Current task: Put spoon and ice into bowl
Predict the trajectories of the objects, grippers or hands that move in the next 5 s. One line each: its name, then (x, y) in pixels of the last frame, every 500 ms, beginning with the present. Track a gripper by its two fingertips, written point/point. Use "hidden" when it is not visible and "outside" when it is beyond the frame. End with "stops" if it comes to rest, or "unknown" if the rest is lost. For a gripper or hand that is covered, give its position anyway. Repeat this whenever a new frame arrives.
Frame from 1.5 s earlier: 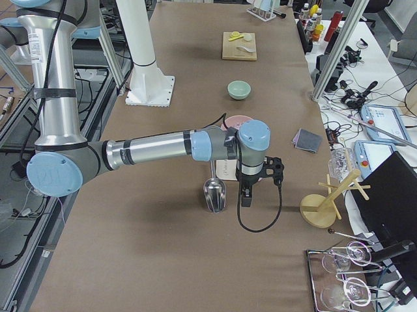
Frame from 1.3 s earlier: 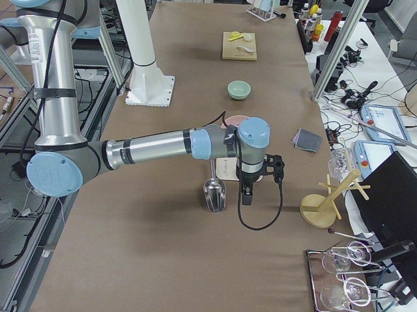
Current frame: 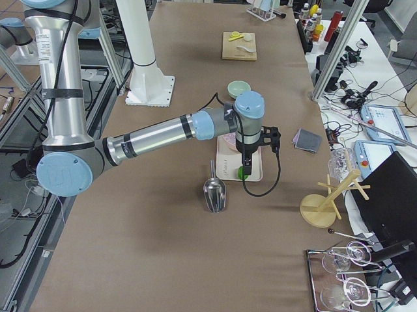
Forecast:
robot's left gripper: outside/(233, 1) (241, 14)/(239, 18) (241, 34)/(237, 40) (242, 40)/(239, 46) (243, 45)/(239, 50) (242, 47)/(239, 50) (241, 49)/(240, 50) (244, 53)/(243, 54) (235, 71)/(235, 72) (230, 79)/(229, 80) (229, 81)/(228, 83)
robot's right gripper: (245, 154)/(246, 174) (245, 135)/(246, 154) (242, 126)/(244, 143) (240, 122)/(243, 137) (241, 119)/(243, 134) stops

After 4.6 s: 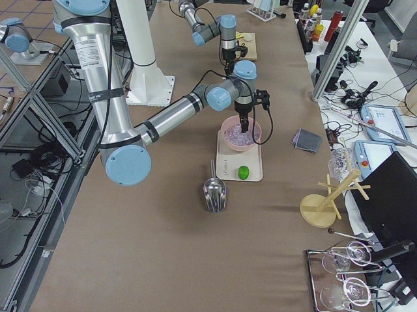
clear ice cube: (240, 139) (240, 139) (240, 139) (240, 139) (240, 139) (240, 139) (240, 139) (241, 137) (244, 132) (247, 127) (245, 108)
robot's left gripper: (230, 80)/(229, 81) (230, 80)/(228, 83) (236, 72)/(233, 78) (239, 69)/(236, 75) (239, 69)/(237, 75) (239, 69)/(237, 75) (240, 69)/(237, 75) (240, 68)/(237, 74) (240, 68)/(237, 74) (240, 63)/(237, 69) (243, 48)/(239, 54)
robot's right gripper: (241, 118)/(244, 132) (241, 117)/(244, 131) (242, 119)/(245, 131) (241, 126)/(243, 135) (240, 131)/(243, 140) (239, 134)/(241, 141) (238, 136)/(240, 141) (239, 136)/(240, 139) (240, 135)/(241, 139) (245, 125)/(246, 128) (247, 102)/(247, 106)

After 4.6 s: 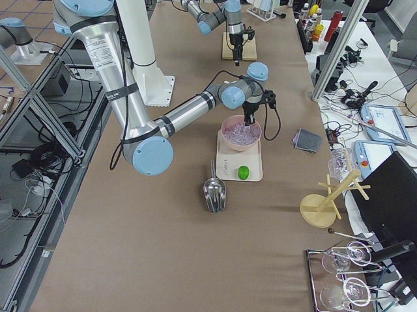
clear ice cube: (248, 125) (244, 104) (241, 90) (240, 93) stops
robot's left gripper: (240, 60)/(237, 66) (243, 45)/(239, 50) (245, 27)/(240, 32) (245, 22)/(240, 27) (245, 19)/(240, 24) (240, 10)/(236, 15) (230, 1)/(227, 6) outside/(225, 2) outside/(222, 3) stops
robot's right gripper: (246, 121)/(247, 125) (246, 98)/(246, 101) (242, 83)/(242, 87) (241, 81)/(240, 85) (244, 83)/(243, 96) (250, 111)/(251, 127) (241, 156)/(246, 174) (233, 180)/(239, 201) (233, 184)/(238, 206) (231, 185)/(236, 207) (226, 190)/(230, 212)

